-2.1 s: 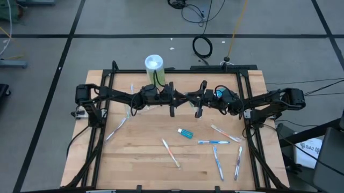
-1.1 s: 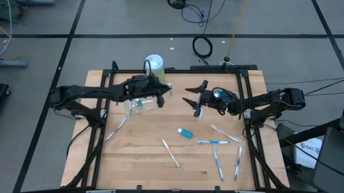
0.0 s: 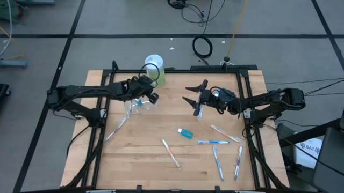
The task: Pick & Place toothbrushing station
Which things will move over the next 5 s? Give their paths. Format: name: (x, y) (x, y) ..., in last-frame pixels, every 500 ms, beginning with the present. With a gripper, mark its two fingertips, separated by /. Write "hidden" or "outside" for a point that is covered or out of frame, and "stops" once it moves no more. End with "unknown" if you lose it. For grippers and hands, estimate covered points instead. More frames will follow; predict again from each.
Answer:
robot's left gripper: (153, 87)/(154, 87) (154, 90)/(156, 92) (144, 90)/(147, 93) (129, 105)/(132, 108) (127, 117)/(131, 119) (123, 120)/(126, 121) (125, 119)/(129, 120) (124, 116)/(129, 117) (125, 117)/(129, 118) stops
robot's right gripper: (182, 97)/(185, 89) (182, 96)/(185, 88) (184, 91)/(187, 83) (185, 87)/(188, 79) stops

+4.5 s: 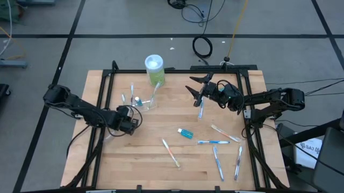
pale green wrapped toothbrush: (126, 106) (122, 106) (118, 106) (124, 112) (134, 120) (142, 125) (145, 125) (150, 127) (155, 128) (154, 128) (155, 125)
purple wrapped toothbrush: (116, 130) (116, 130) (117, 131) (120, 134) (129, 139) (135, 140) (138, 139) (143, 138) (149, 137) (148, 137) (145, 138)
robot's left gripper: (126, 118)/(127, 118) (127, 118)/(127, 118) (126, 116)/(127, 116) (129, 123)/(130, 123) (145, 132)/(145, 132) (150, 132)/(150, 132) (151, 131)/(152, 131) (155, 133)/(155, 133) (159, 133)/(159, 133) (158, 132)/(158, 133) (154, 131)/(155, 131)
robot's right gripper: (186, 85)/(189, 77) (186, 85)/(189, 78) (186, 85)/(189, 78) (185, 86)/(189, 78) (185, 88)/(188, 80) (182, 107)/(182, 98) (167, 122)/(165, 114) (159, 131)/(156, 123) (159, 130)/(156, 123) (158, 124)/(158, 124) (160, 119)/(160, 118)

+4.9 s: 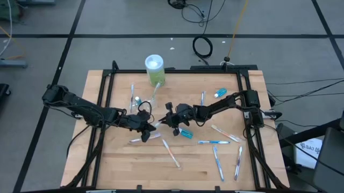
pale green wrapped toothbrush: (154, 126) (156, 119) (157, 112) (159, 106) (158, 106) (158, 105) (159, 105) (159, 105) (160, 105) (160, 102) (151, 98)
robot's left gripper: (155, 131)/(155, 131) (152, 131)/(153, 133) (150, 123)/(151, 126) (147, 106)/(149, 110) (156, 106)/(158, 110) (162, 107)/(162, 111) (163, 106)/(164, 113) (166, 105)/(166, 110) (166, 107)/(166, 108) (165, 104)/(165, 105) (153, 96)/(153, 96)
robot's right gripper: (159, 120)/(159, 120) (162, 116)/(162, 116) (160, 110)/(160, 109) (158, 106)/(158, 105) (158, 106)/(158, 105) (158, 106)/(158, 105) (158, 105)/(158, 104) (158, 105)/(158, 104) (158, 106)/(158, 105) (159, 105)/(159, 101) (170, 98)/(172, 92)

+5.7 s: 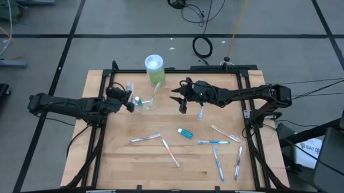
robot's left gripper: (131, 91)/(132, 92) (131, 97)/(132, 97) (131, 101)/(133, 102) (131, 99)/(131, 99) (131, 101)/(131, 101) (131, 103)/(132, 104) (130, 103)/(132, 104) (130, 103)/(133, 104) (139, 96)/(141, 99) (139, 89)/(141, 93) (138, 86)/(141, 90)
robot's right gripper: (170, 96)/(172, 91) (170, 95)/(171, 90) (169, 94)/(171, 89) (169, 94)/(171, 89) (169, 94)/(171, 89) (170, 95)/(171, 89) (170, 96)/(171, 91) (170, 109)/(171, 101) (189, 105)/(191, 97) (212, 99)/(214, 91) (215, 98)/(214, 91)

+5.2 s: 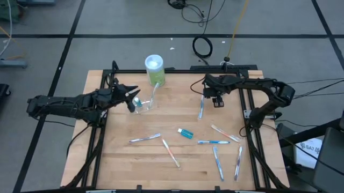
small blue mouthwash bottle: hidden hidden hidden hidden hidden hidden hidden hidden hidden (197, 101) (191, 112)
robot's left gripper: (138, 86)/(141, 90) (139, 86)/(141, 89) (139, 85)/(141, 89) (139, 85)/(141, 88) (139, 85)/(141, 88) (139, 85)/(141, 88) (139, 84)/(141, 88) (139, 84)/(141, 87) (139, 84)/(141, 87) (151, 95)/(152, 99) (165, 105)/(164, 110)
robot's right gripper: (215, 99)/(214, 92) (218, 101)/(217, 94) (220, 100)/(219, 96) (217, 97)/(216, 93) (220, 101)/(219, 94) (221, 99)/(219, 93) (221, 98)/(220, 94) (218, 96)/(218, 93) (202, 91)/(203, 88) (192, 100)/(192, 97) (191, 113)/(191, 109)

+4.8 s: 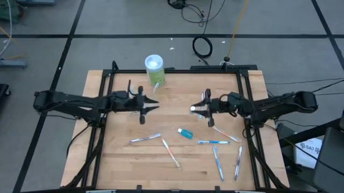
small blue mouthwash bottle: (193, 110) (186, 116) (184, 116) (184, 115) (184, 115) (183, 115) (180, 115) (176, 116) (177, 117) (177, 116) (177, 114)
robot's left gripper: (159, 103)/(159, 107) (176, 104)/(175, 113) (182, 113)/(178, 121) (181, 112)/(178, 120) (178, 107)/(177, 115) (182, 110)/(180, 118) (182, 114)/(179, 121) (180, 118)/(177, 125) (180, 119)/(178, 123) (180, 119)/(178, 123) (179, 114)/(178, 117)
robot's right gripper: (192, 110)/(191, 106) (186, 118)/(185, 114) (184, 117)/(182, 113) (184, 116)/(182, 112) (185, 115)/(183, 111) (184, 115)/(183, 111) (179, 117)/(177, 112) (177, 116)/(176, 112) (179, 118)/(177, 114) (179, 119)/(176, 113) (182, 117)/(179, 108)

